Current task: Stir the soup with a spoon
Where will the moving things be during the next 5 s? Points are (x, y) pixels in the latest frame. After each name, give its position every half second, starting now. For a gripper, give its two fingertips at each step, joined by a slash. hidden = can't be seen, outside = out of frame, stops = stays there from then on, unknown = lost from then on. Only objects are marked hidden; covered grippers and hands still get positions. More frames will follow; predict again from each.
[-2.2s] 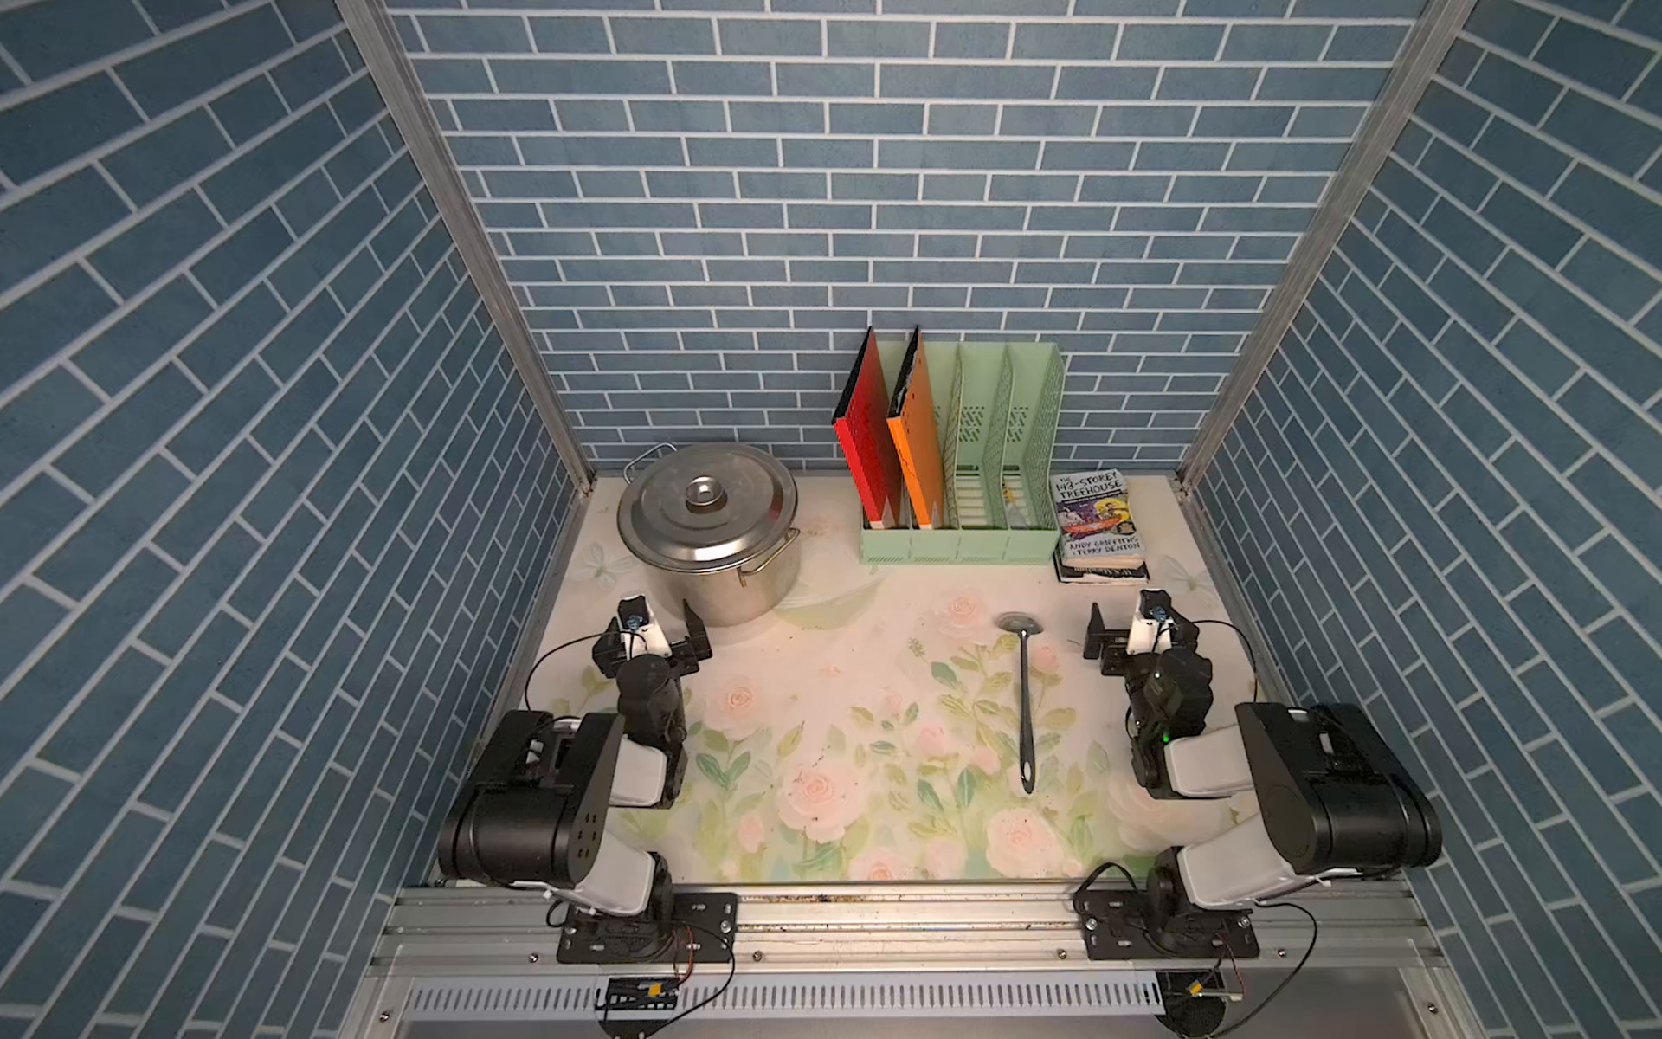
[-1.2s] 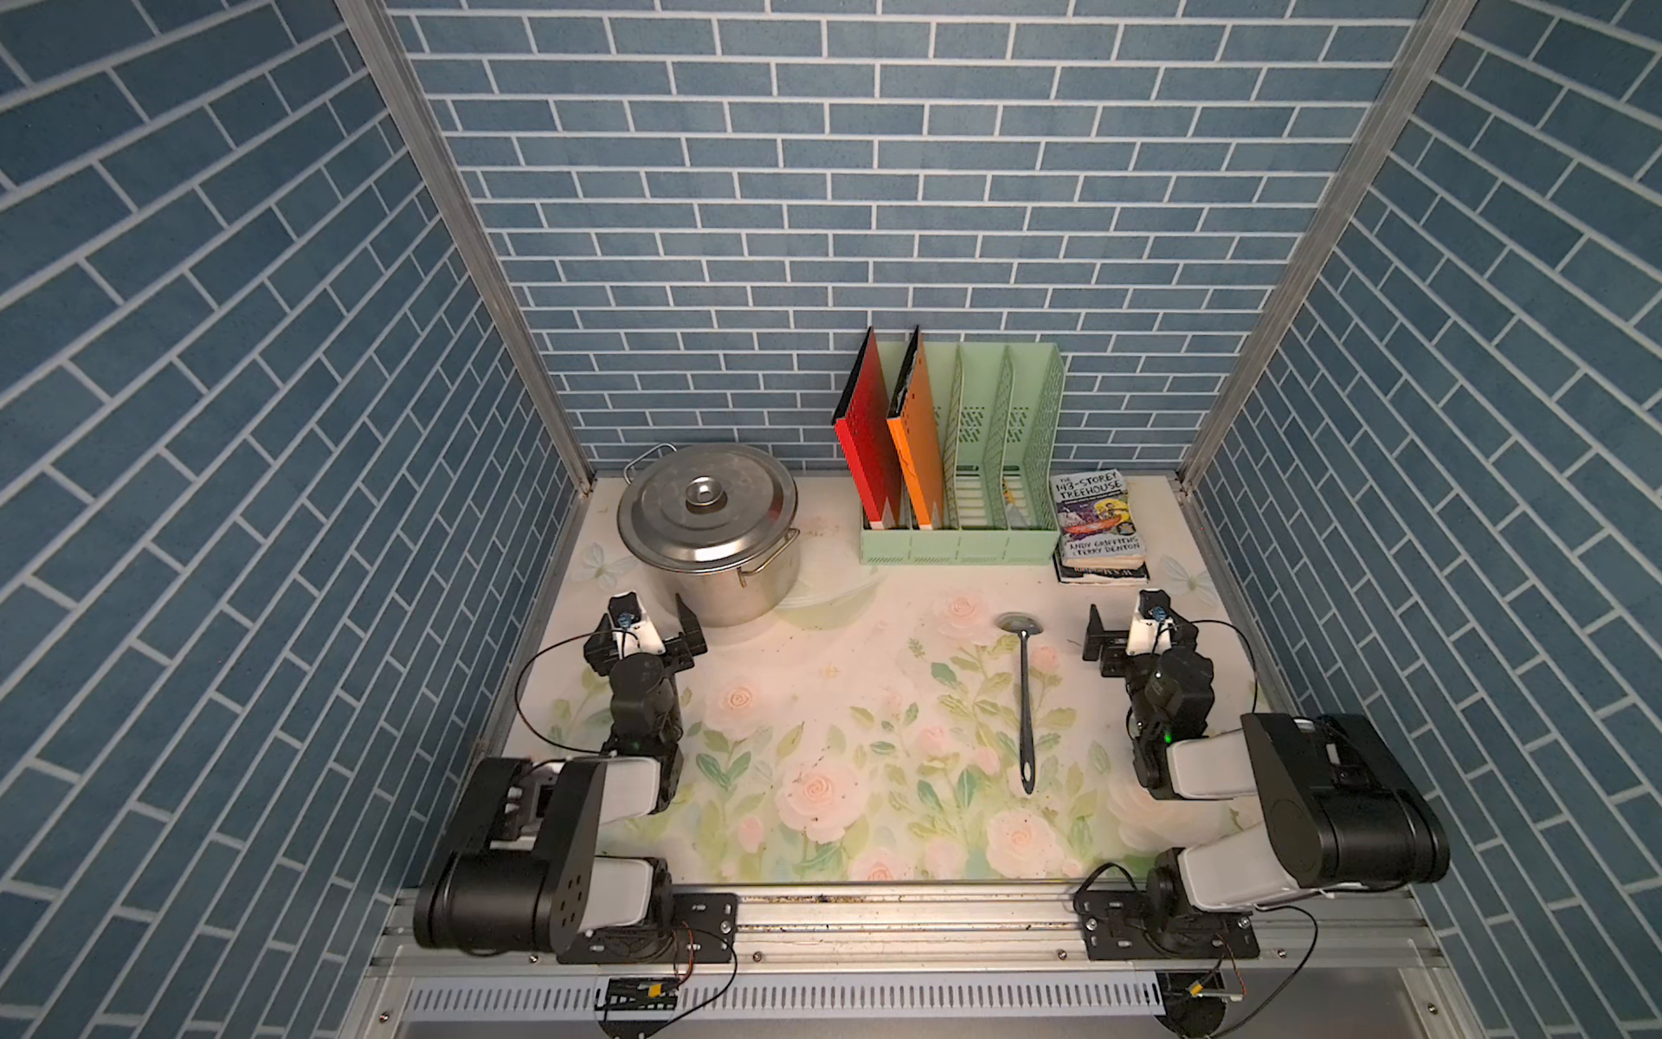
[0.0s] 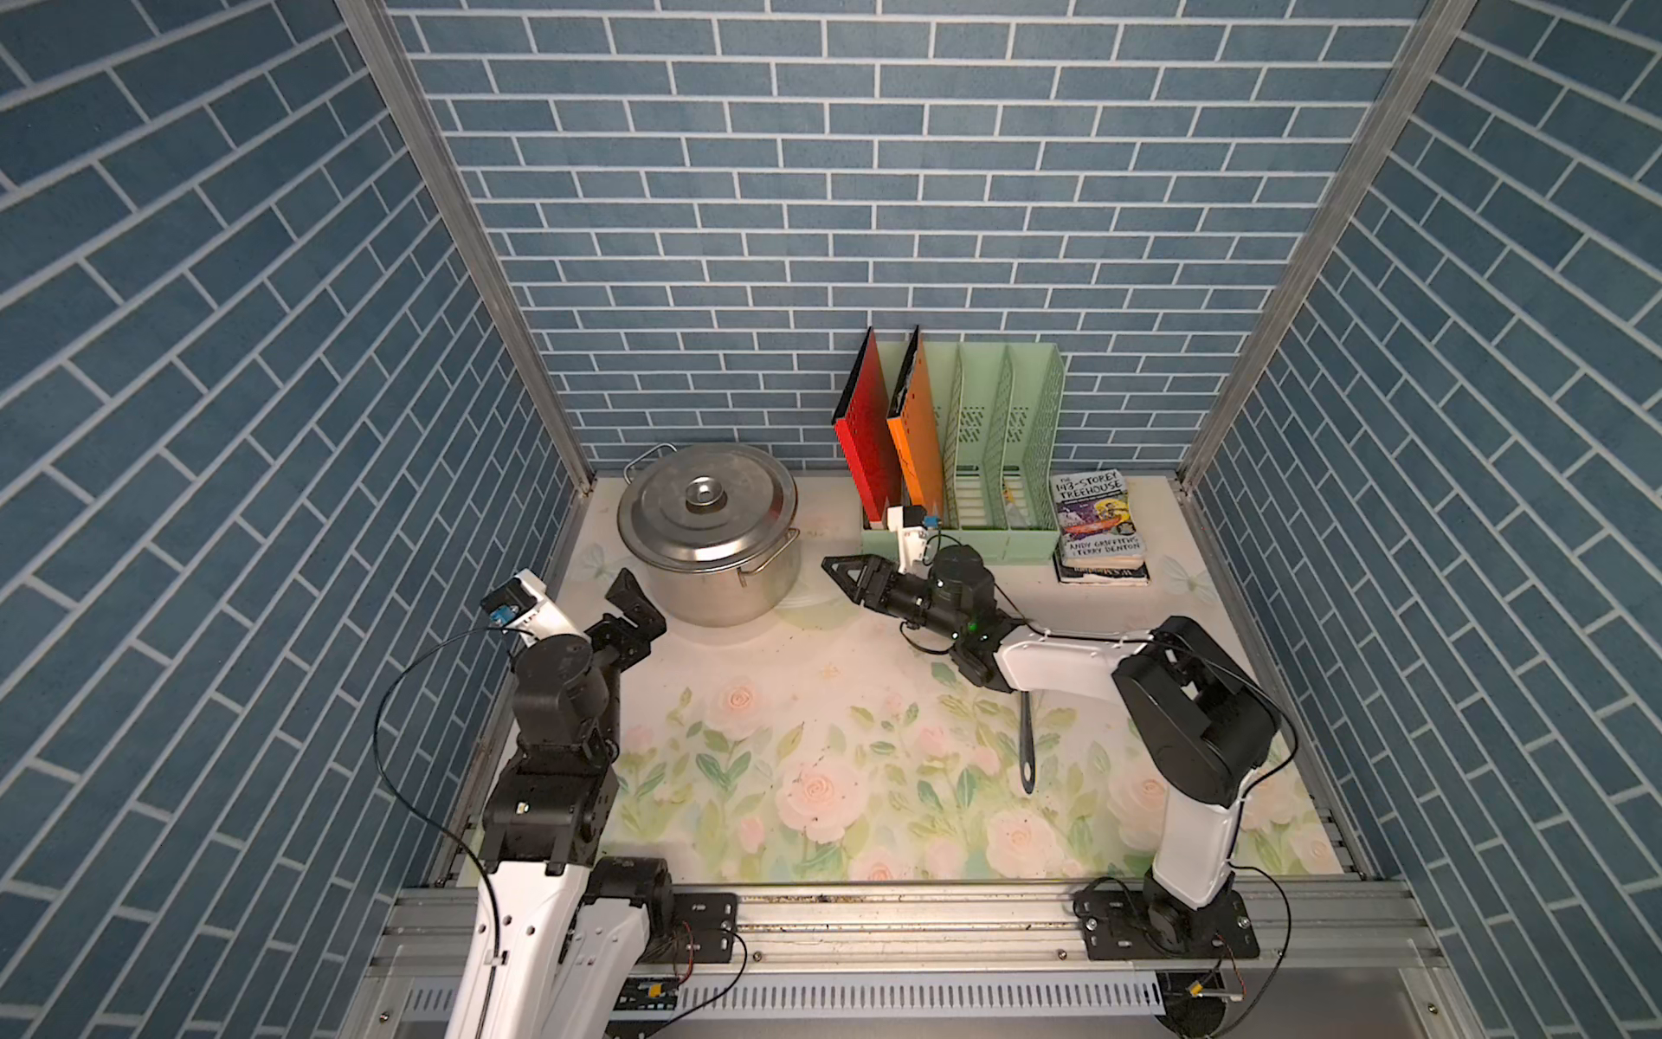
stainless steel pot: (712, 538) (712, 538) (712, 539) (720, 557) (755, 606) (824, 647) (867, 659) stops
steel pot lid: (706, 501) (706, 501) (706, 502) (715, 522) (751, 574) (823, 618) (867, 634) (878, 640) stops
robot's left gripper: (563, 616)/(630, 573) (565, 619)/(638, 582) (565, 620)/(641, 587) (545, 592)/(625, 556) (551, 586)/(631, 553) (560, 581)/(640, 551) (587, 586)/(663, 560) (640, 590)/(705, 566) (712, 580)/(760, 560) (734, 595)/(777, 577) (720, 604)/(768, 587)
robot's right gripper: (828, 559)/(840, 565) (773, 551)/(781, 561) (769, 544)/(770, 546) (783, 561)/(784, 563) (827, 614)/(828, 616) (927, 645)/(928, 647) (981, 658)/(983, 659) (987, 649)/(992, 653) (992, 628)/(1010, 636) (993, 685)/(1009, 687) (988, 686)/(991, 687)

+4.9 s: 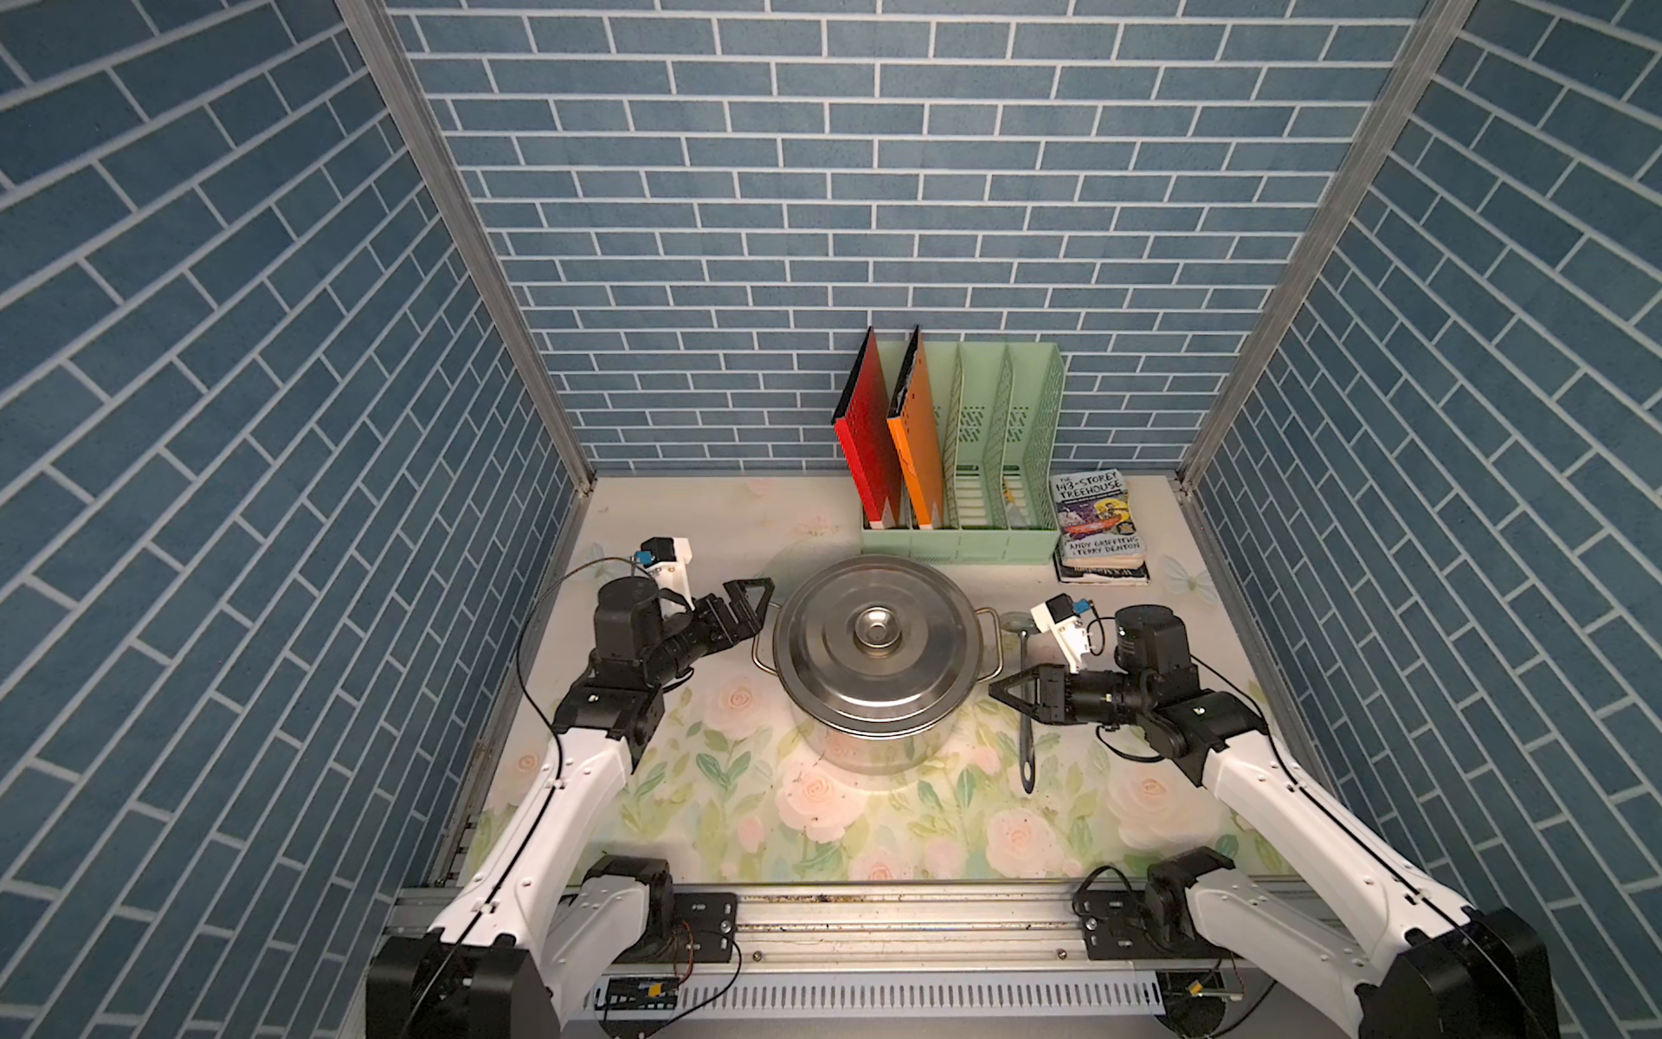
steel pot lid: (878, 642) (876, 640) (875, 639) (875, 639) (875, 639) (875, 639) (875, 639) (875, 639) (875, 637) (877, 630) (941, 633)
robot's left gripper: (725, 602)/(771, 584) (699, 611)/(752, 593) (683, 619)/(740, 600) (672, 613)/(730, 589) (665, 610)/(724, 587) stops
robot's right gripper: (989, 688)/(994, 688) (985, 676)/(985, 676) (993, 654)/(997, 655) (1009, 641)/(1045, 623) (879, 650)/(917, 591) (843, 633)/(880, 579) (842, 630)/(878, 582) (846, 625)/(878, 584) (848, 620)/(870, 592) (850, 617)/(872, 588) (870, 557)/(897, 527)

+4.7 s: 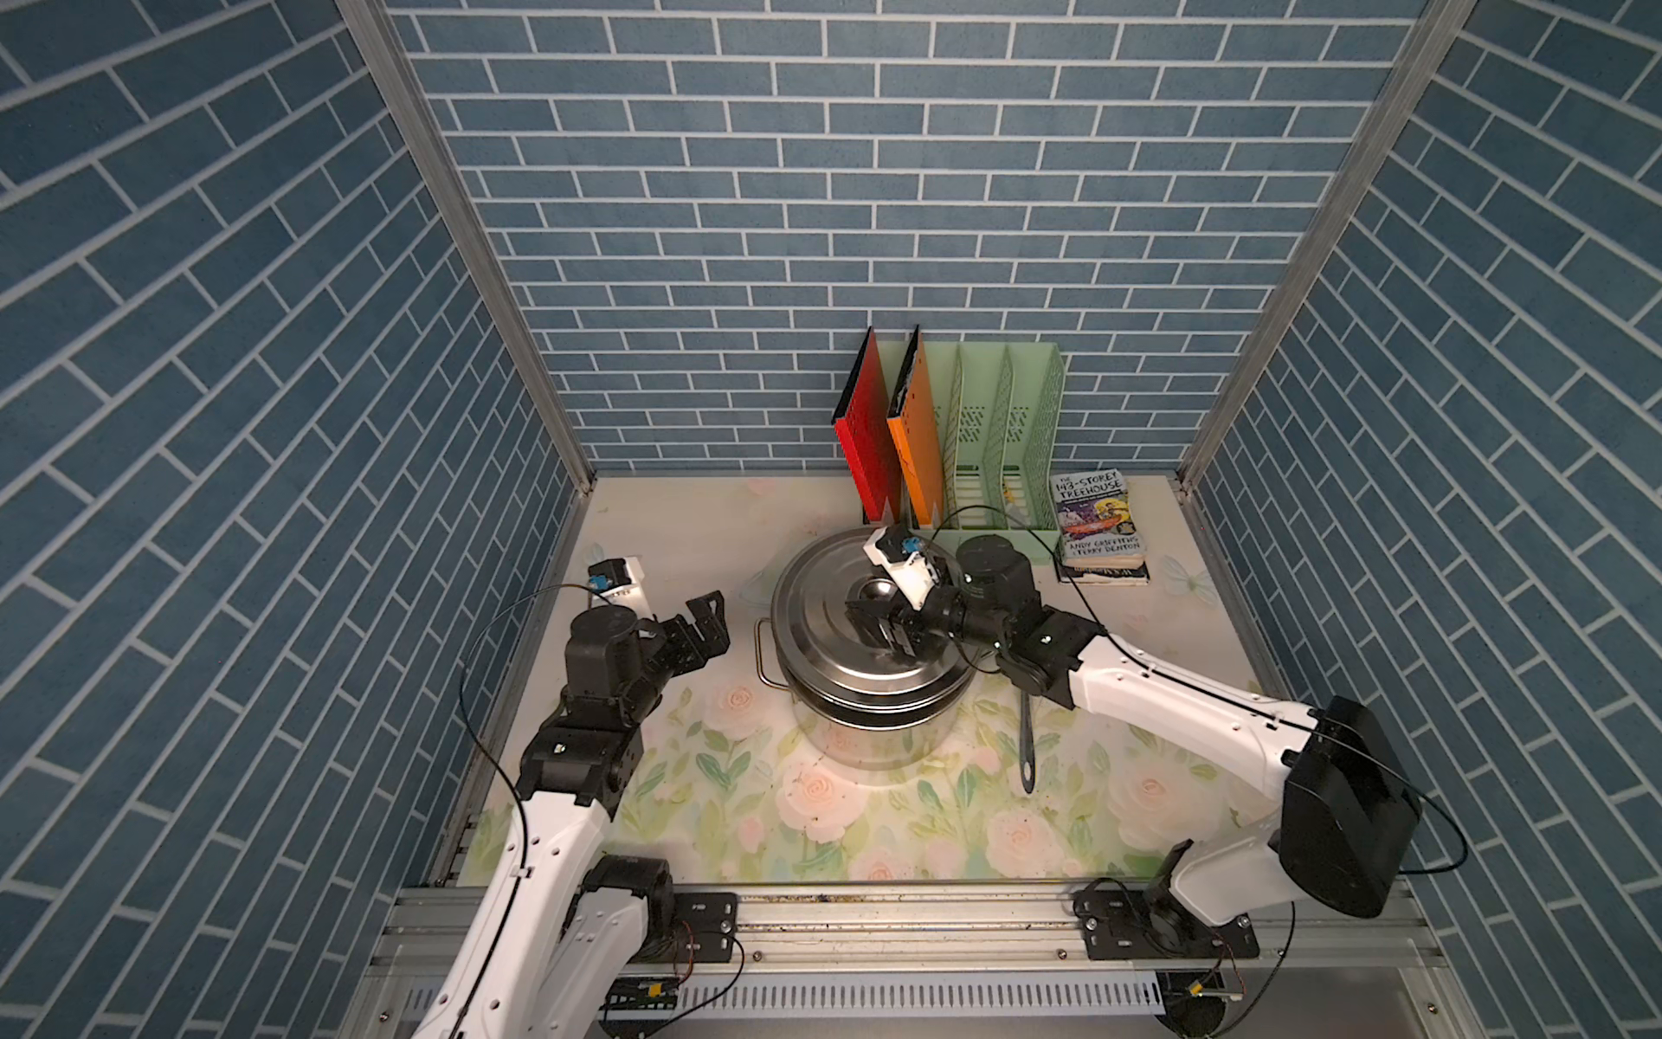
steel pot lid: (875, 616) (985, 645) (1094, 675) (1158, 699) (1149, 710) (1137, 705) (1129, 701) (1122, 694) stops
robot's right gripper: (849, 598)/(872, 568) (940, 516)/(976, 495) (1122, 607)/(1164, 619) (1157, 661)/(1191, 688) (1153, 668)/(1184, 696) (1140, 665)/(1171, 691) (1130, 662)/(1162, 686) (1120, 649)/(1152, 672) stops

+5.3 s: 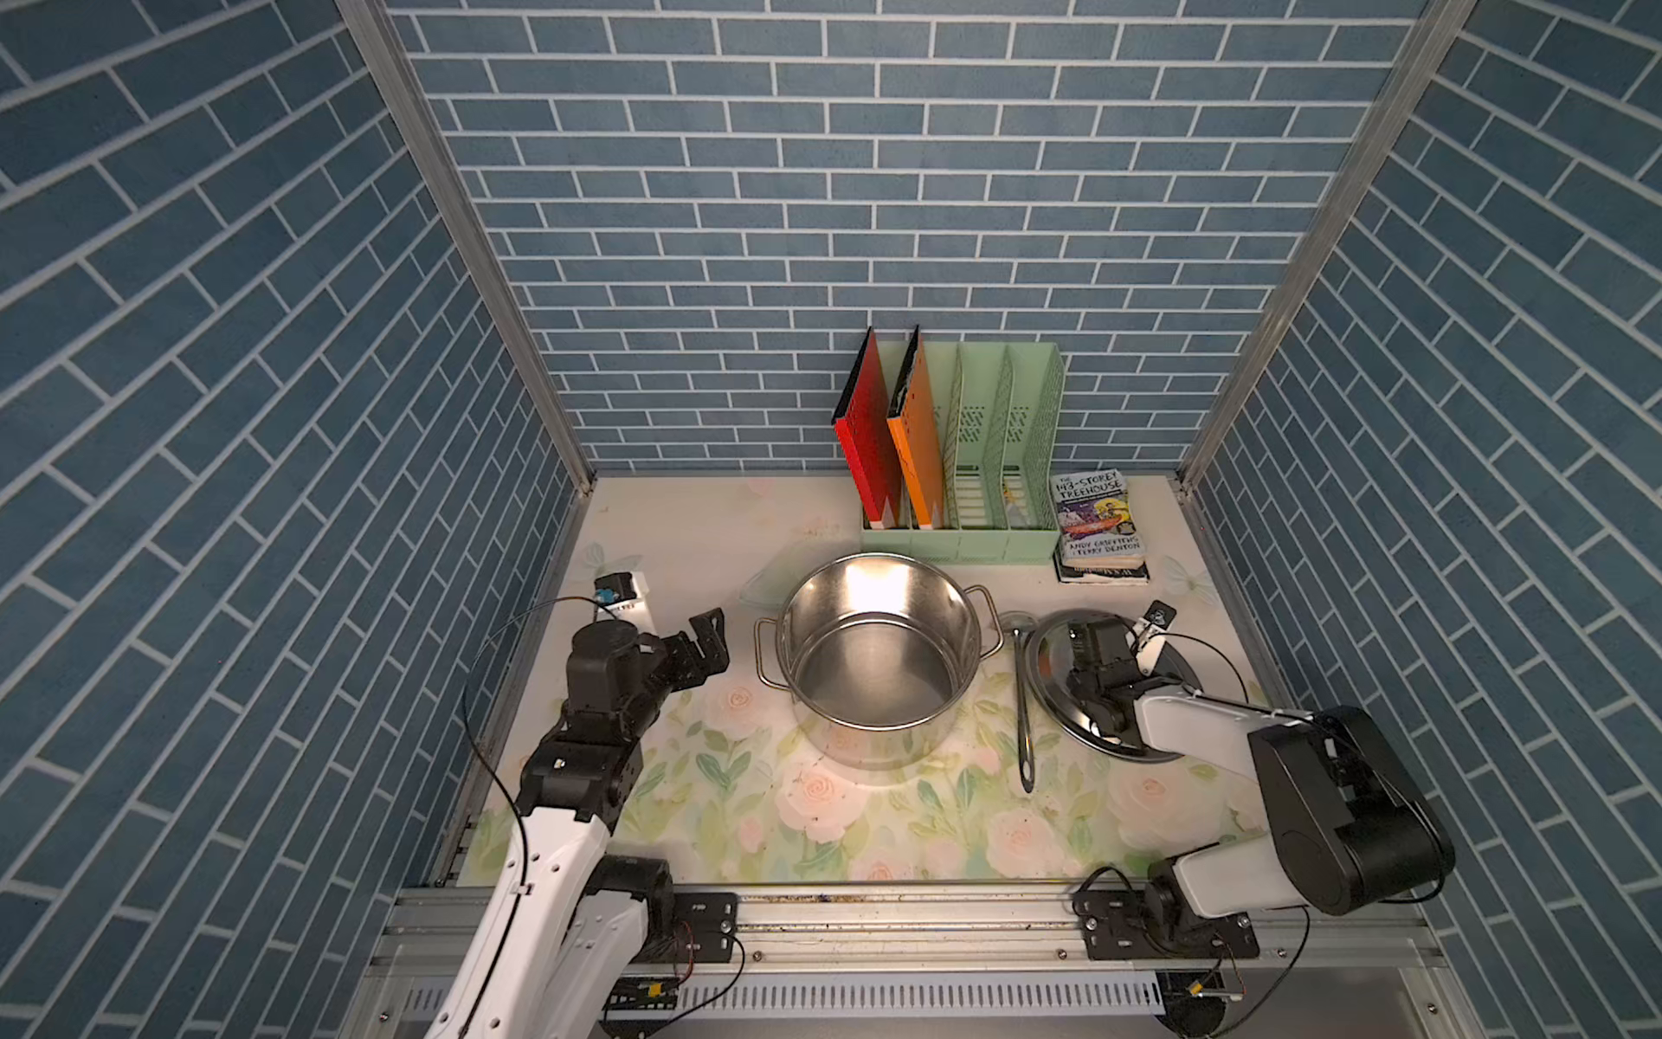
long metal spoon: (1021, 694) (1021, 694) (1021, 694) (1021, 694) (1025, 694) (1022, 694) (1020, 691) (1022, 679) (1040, 644) (1056, 564) (977, 584)
robot's left gripper: (656, 631)/(721, 614) (656, 631)/(721, 613) (654, 631)/(719, 614) (651, 632)/(717, 614) (646, 603)/(712, 584) (650, 602)/(715, 584) (650, 602)/(716, 586) (662, 595)/(729, 588) (699, 554)/(766, 569) (900, 621)/(932, 696) (946, 667)/(945, 699)
robot's right gripper: (1111, 643)/(1163, 677) (1107, 644)/(1164, 680) (1108, 660)/(1166, 696) (1092, 630)/(1151, 652) (1004, 712)/(1036, 710) (1005, 704)/(1029, 705) (1008, 702)/(1023, 703) (1013, 698)/(1014, 698) (1028, 657)/(1029, 658) (1046, 571)/(1047, 571) (950, 602)/(950, 602)

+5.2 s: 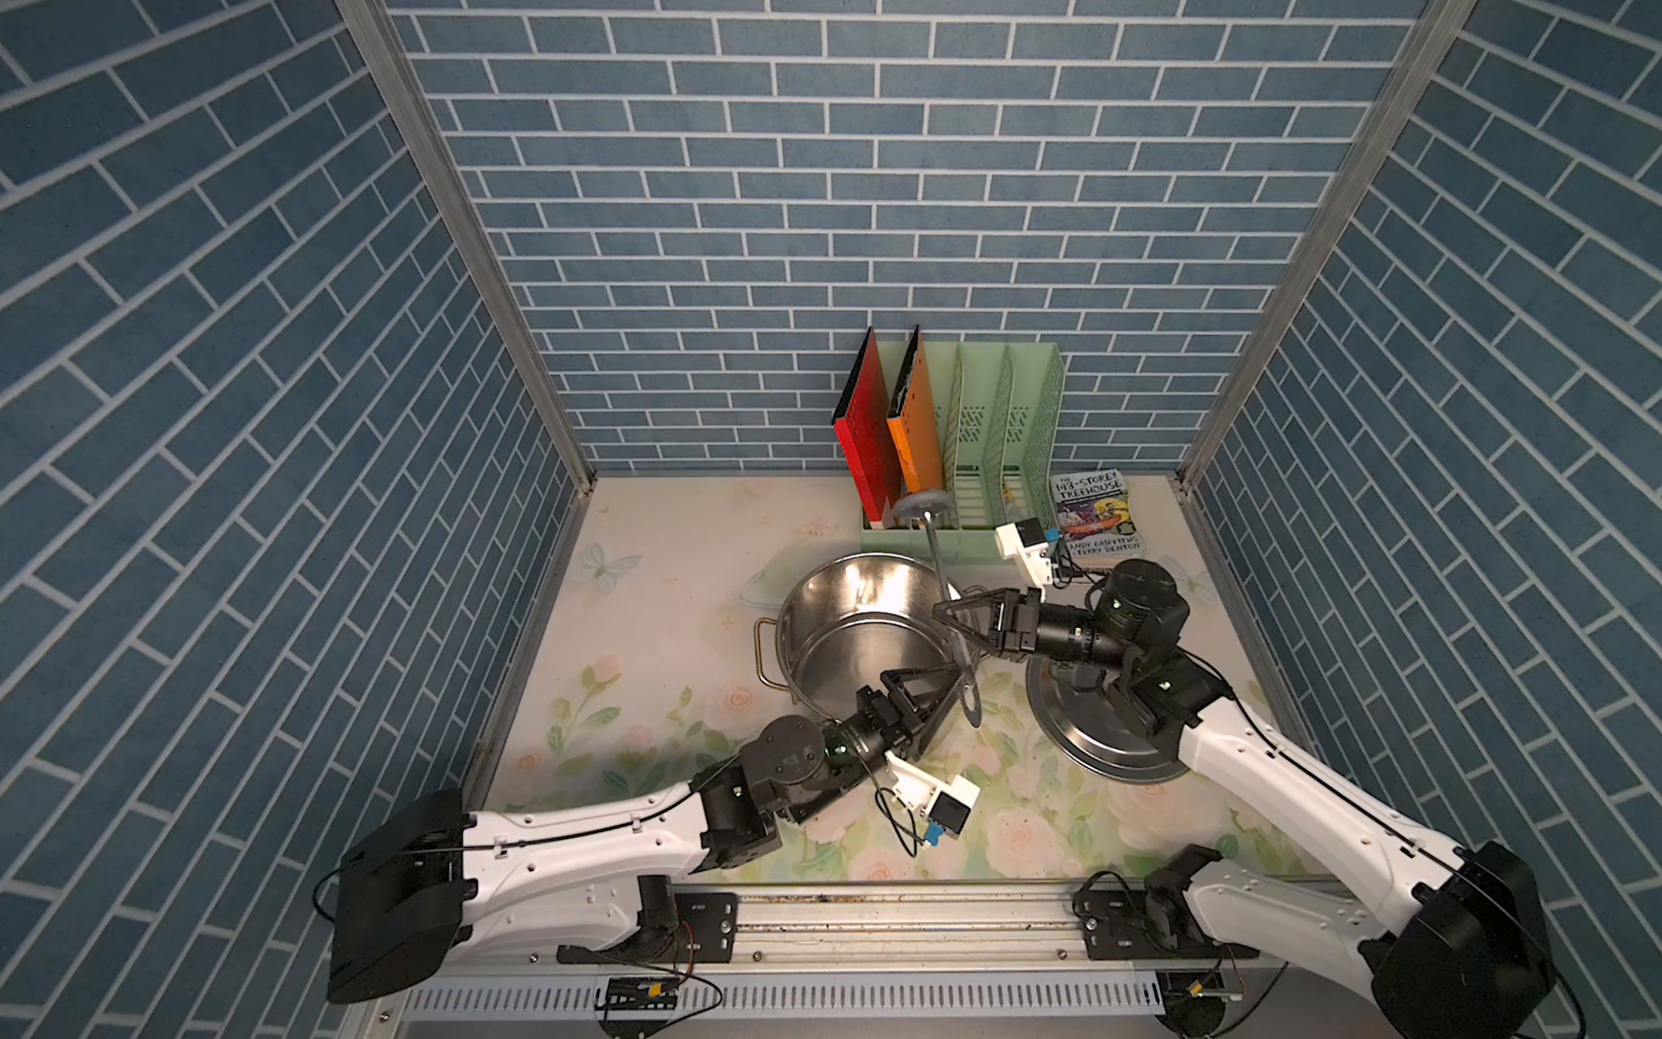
long metal spoon: (943, 595) (926, 609) (920, 620) (895, 592) (871, 587) (851, 626) (857, 647) (906, 621) (921, 658) (880, 672) (846, 659)
robot's left gripper: (959, 671)/(953, 694) (967, 676)/(961, 688) (966, 677)/(965, 679) (944, 602)/(947, 605) (885, 520)/(890, 523) (861, 543)/(865, 544) (876, 558)/(880, 560) (936, 547)/(939, 549) (970, 587)/(973, 590) (913, 617)/(916, 620) (851, 588)/(855, 591)
robot's right gripper: (936, 609)/(936, 609) (916, 624)/(916, 624) (914, 623)/(914, 628) (988, 617)/(992, 603) (1028, 617)/(1063, 601) (1023, 624)/(1063, 609) (1029, 624)/(1068, 608) (1046, 627)/(1084, 611) (1046, 627)/(1085, 613) (1030, 624)/(1069, 610) (1028, 624)/(1067, 610)

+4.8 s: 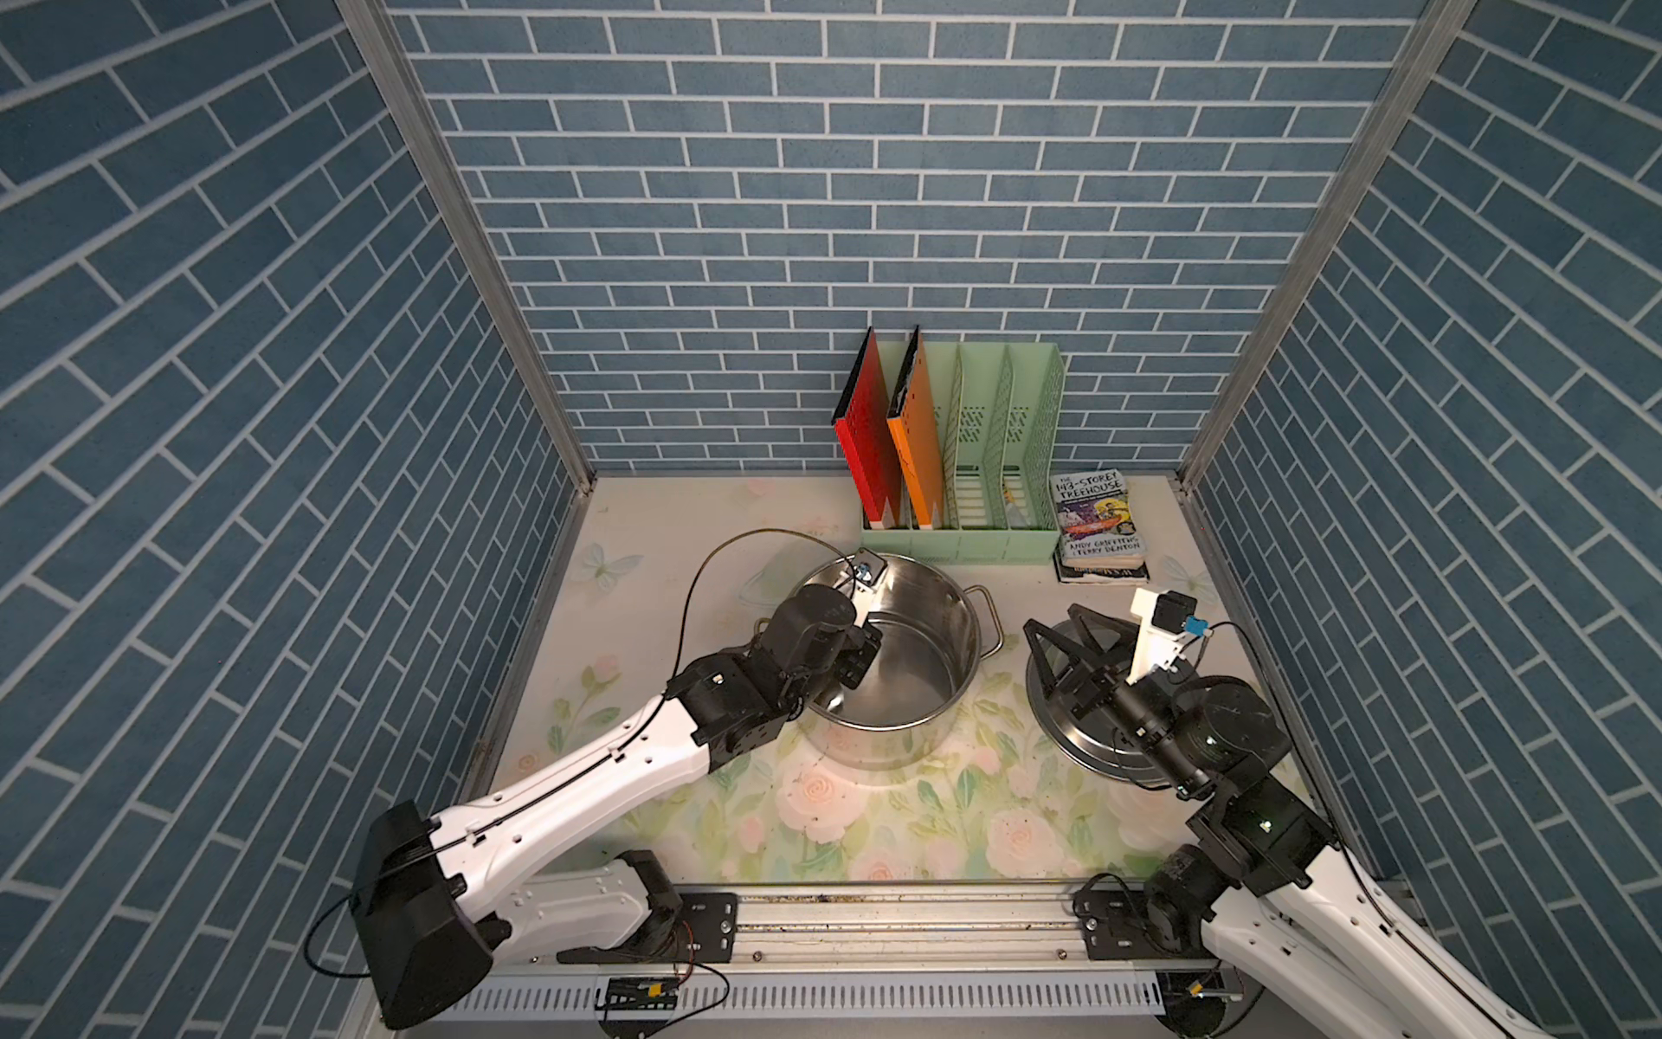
long metal spoon: (839, 675) (860, 626) (922, 630) (901, 666) (857, 696) (847, 661) (886, 613) (945, 644) (922, 704) (869, 680) (831, 662)
robot's left gripper: (861, 605)/(865, 608) (876, 555)/(879, 557) (947, 549)/(951, 551) (956, 609)/(959, 612) (885, 643)/(889, 646) (829, 591)/(833, 592) (898, 538)/(901, 540) (975, 572)/(978, 575) (956, 645)/(958, 648) (854, 622)/(858, 624) (858, 570)/(862, 571)
robot's right gripper: (1028, 623)/(1067, 610) (1042, 627)/(1080, 612) (1054, 634)/(1093, 620) (1054, 634)/(1092, 621) (1031, 630)/(1071, 618) (1042, 632)/(1080, 618) (1056, 641)/(1094, 628) (1057, 641)/(1096, 629) (1051, 638)/(1090, 626) (1042, 634)/(1080, 623) (1057, 639)/(1095, 626)

